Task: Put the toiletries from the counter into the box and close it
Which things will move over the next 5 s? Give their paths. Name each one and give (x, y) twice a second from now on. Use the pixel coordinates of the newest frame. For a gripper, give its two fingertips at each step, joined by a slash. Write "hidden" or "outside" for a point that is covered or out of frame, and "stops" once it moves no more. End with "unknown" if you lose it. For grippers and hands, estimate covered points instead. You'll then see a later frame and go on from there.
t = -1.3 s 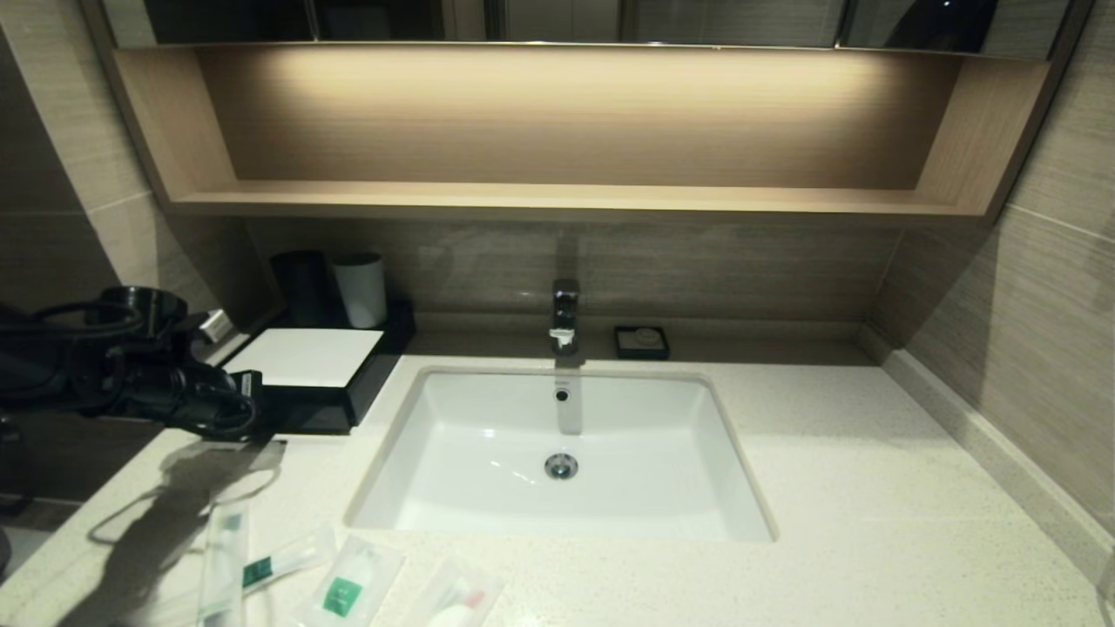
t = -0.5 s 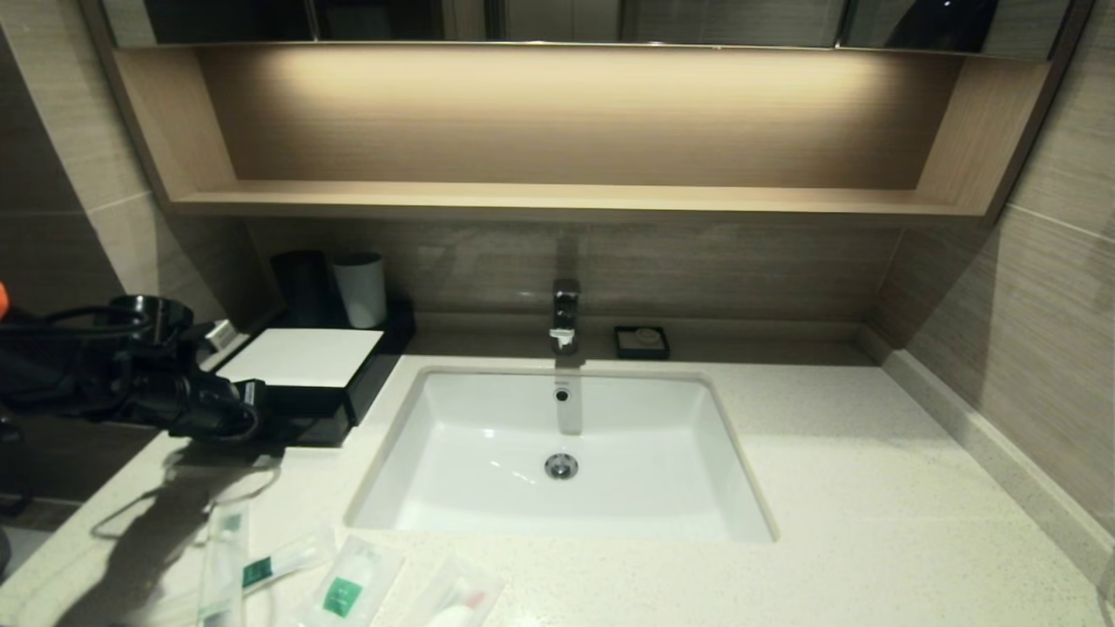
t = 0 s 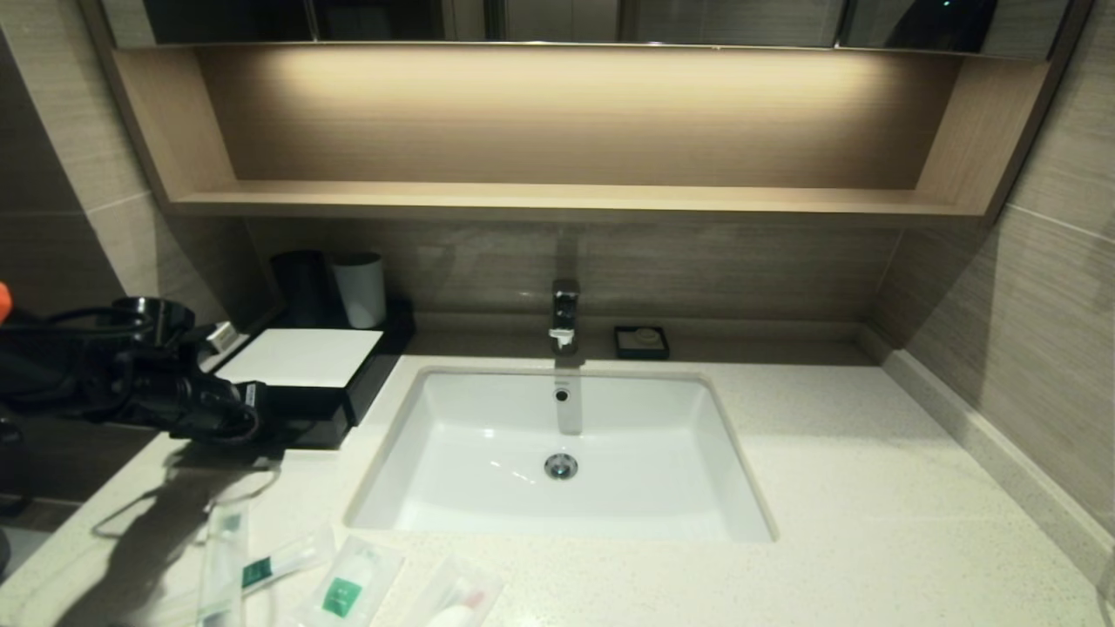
black box drawer: (281, 416) (267, 427) (254, 439) (243, 448) (238, 452) stops
robot's left gripper: (265, 422)/(267, 421) (240, 457)/(241, 457) (224, 476)/(226, 476) (215, 491)/(217, 491) (202, 504)/(205, 504) (202, 483)/(204, 483) (183, 423)/(185, 424) (104, 538)/(107, 538) outside outside outside

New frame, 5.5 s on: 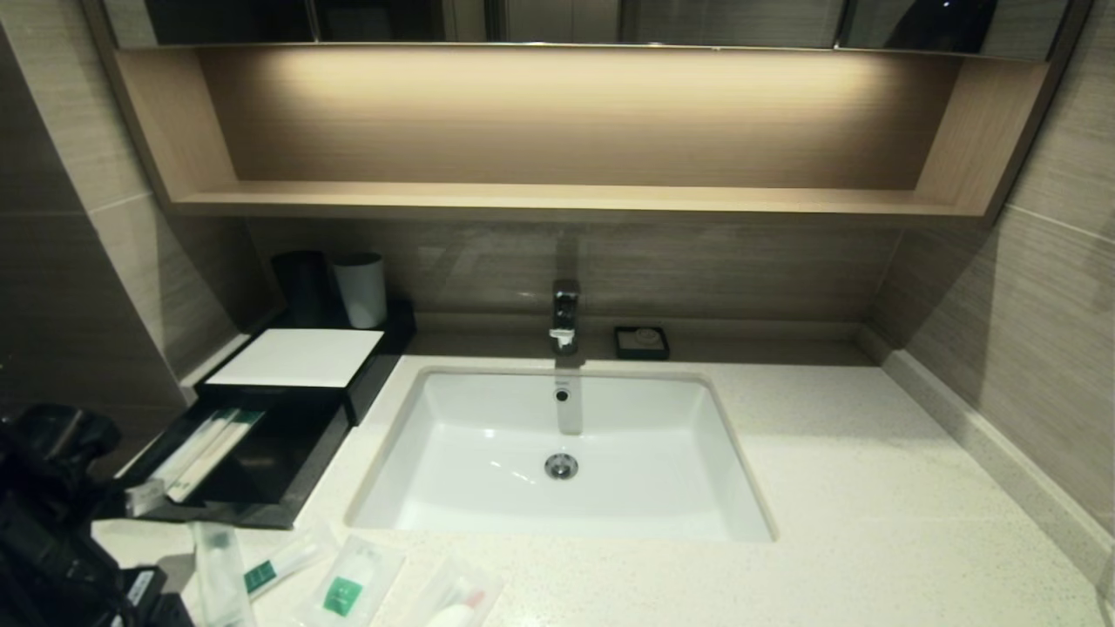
long packet with green label: (242, 583) (242, 583) (247, 576) (272, 568) (276, 529) (272, 493) (256, 463) (234, 444) (212, 432) (190, 420) (204, 428)
long white toothbrush packet: (225, 589) (225, 589) (234, 585) (263, 556) (255, 540) (267, 550) (299, 545) (314, 542) stops
robot's left gripper: outside outside outside outside (205, 541)/(208, 541) (197, 494)/(199, 494) (174, 460)/(177, 460) (158, 422)/(161, 422) (118, 403)/(120, 402) (113, 427)/(116, 426) (137, 436)/(139, 435)

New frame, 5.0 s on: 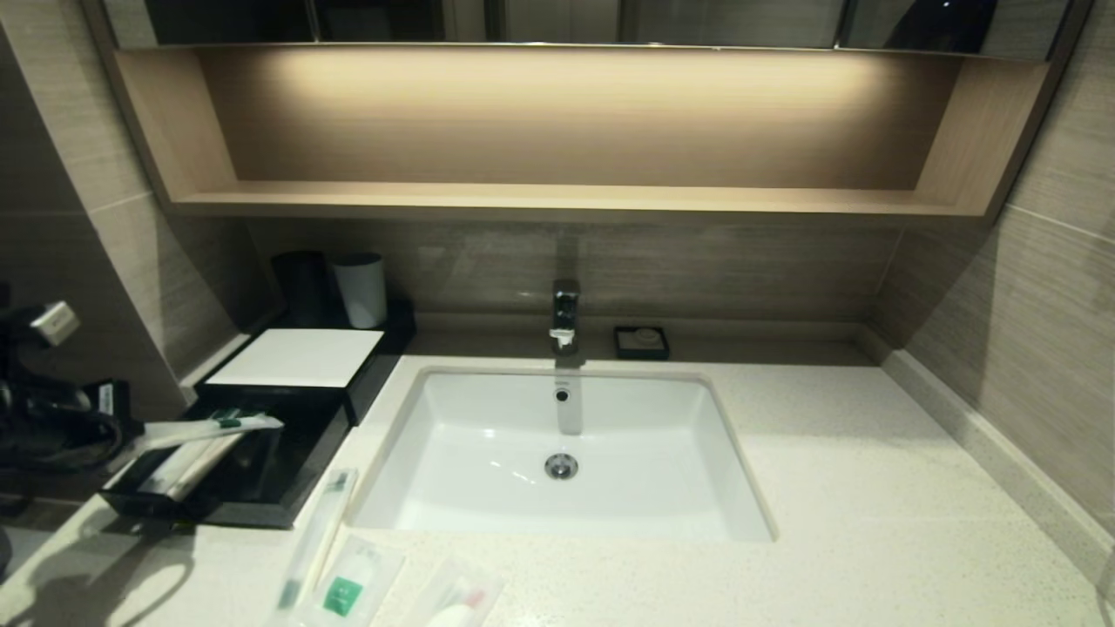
robot's left gripper: (137, 436)/(139, 435) (173, 421)/(175, 421) (202, 431)/(204, 430) (160, 460)/(163, 459) (143, 474)/(185, 465) (129, 453)/(200, 440) (115, 444)/(170, 438) (129, 574)/(132, 573) (220, 572)/(222, 572) (315, 555)/(323, 556) (268, 566)/(333, 573)

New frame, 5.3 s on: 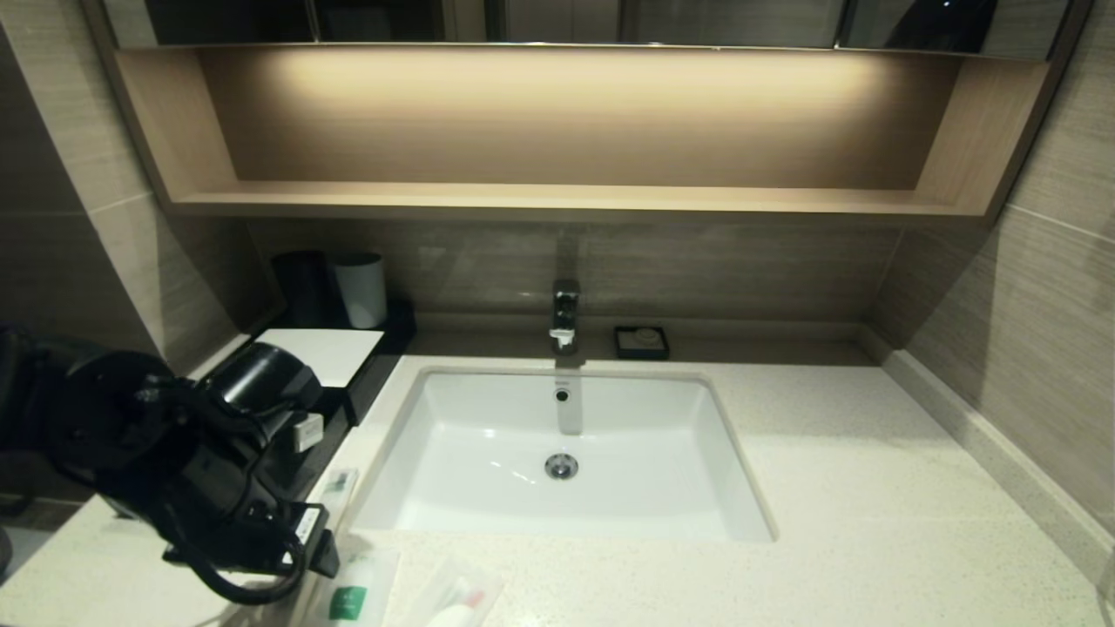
long white toothbrush packet: (315, 545) (315, 545) (315, 545) (315, 545) (315, 545) (315, 545) (315, 541) (313, 530) (292, 461) (198, 448) (185, 481)
robot's left gripper: (244, 562)/(329, 572) (214, 576)/(315, 583) (220, 582)/(323, 587) (223, 586)/(327, 590) (222, 593)/(326, 596) (233, 600)/(321, 600) (275, 606)/(280, 606) (287, 590)/(291, 590) (273, 520)/(276, 521) (178, 511)/(182, 511) (156, 562)/(160, 562)

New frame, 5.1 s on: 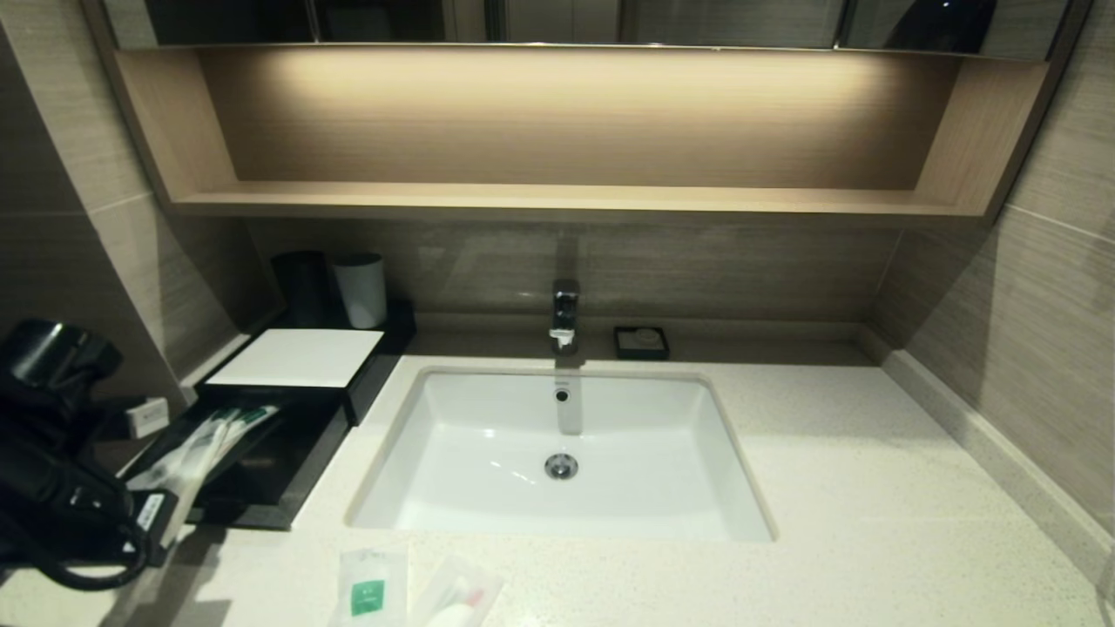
long white toothbrush packet: (181, 489) (151, 492) (164, 484) (175, 474) (187, 469) (207, 456) (229, 455) (235, 456) (237, 456) (247, 453) (250, 453)
robot's left gripper: (147, 565)/(151, 565) (105, 567)/(109, 567) (117, 552)/(121, 552) (151, 514)/(154, 514) (173, 492)/(176, 491) (202, 471)/(205, 470) (225, 472)/(227, 472) (232, 468)/(235, 468) (239, 466)/(241, 466) (213, 464)/(255, 463) (163, 463)/(231, 462)

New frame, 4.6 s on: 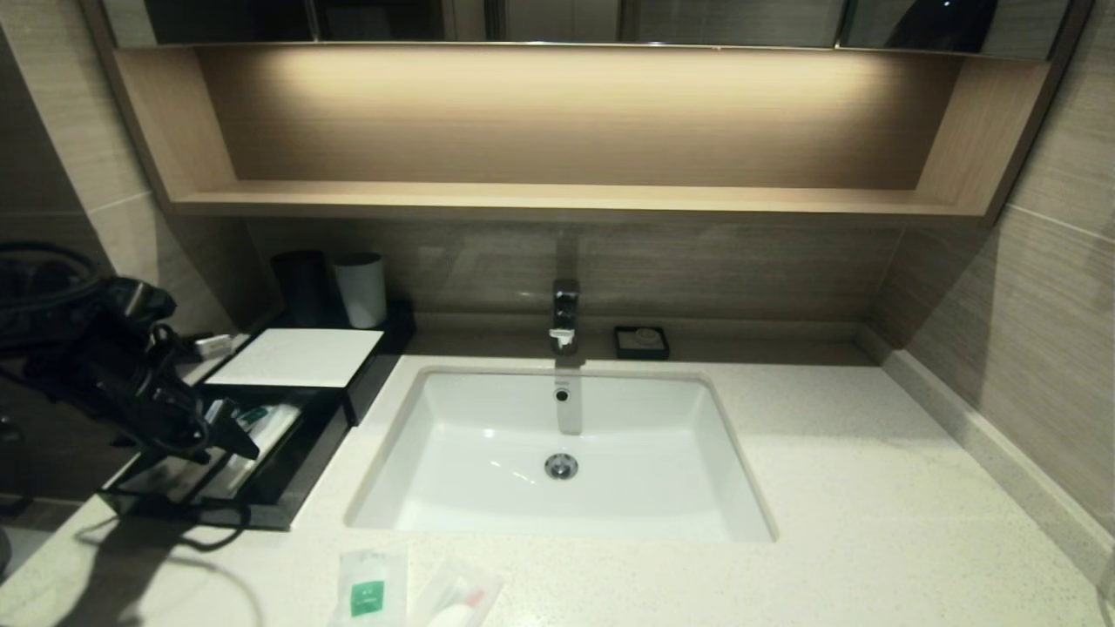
robot's left gripper: (205, 461)/(255, 460) (153, 479)/(214, 478) (180, 584)/(182, 584) (296, 583)/(298, 583) (294, 577)/(317, 582) (293, 562)/(369, 574) (306, 569)/(398, 582) (301, 578)/(399, 590) (308, 579)/(401, 588) (345, 587)/(364, 589) (345, 564)/(348, 564)

